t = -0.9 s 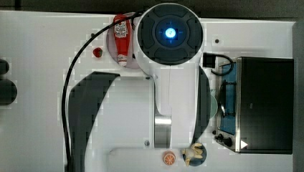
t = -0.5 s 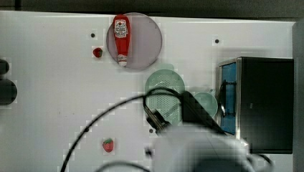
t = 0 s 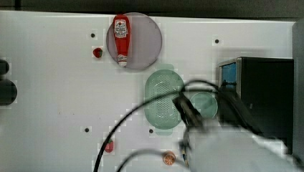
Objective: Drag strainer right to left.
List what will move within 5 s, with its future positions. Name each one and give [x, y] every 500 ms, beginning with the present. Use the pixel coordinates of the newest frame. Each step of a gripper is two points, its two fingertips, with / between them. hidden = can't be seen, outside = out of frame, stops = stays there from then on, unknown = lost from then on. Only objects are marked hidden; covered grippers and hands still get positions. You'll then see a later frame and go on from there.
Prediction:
green oval strainer: [165, 99] [165, 99] [165, 99] [165, 99] [159, 99] [146, 100] [131, 99] [117, 97] [103, 96] [87, 93] [65, 94]
gripper: [202, 135]/[182, 104] [176, 121]/[165, 100] [167, 115]/[161, 94] [158, 109]/[155, 90] [150, 116]/[148, 97] [133, 115]/[131, 96] [116, 117]/[114, 98] [104, 115]/[104, 96] [88, 107]/[87, 88] [71, 106]/[72, 87] [56, 106]/[57, 88]

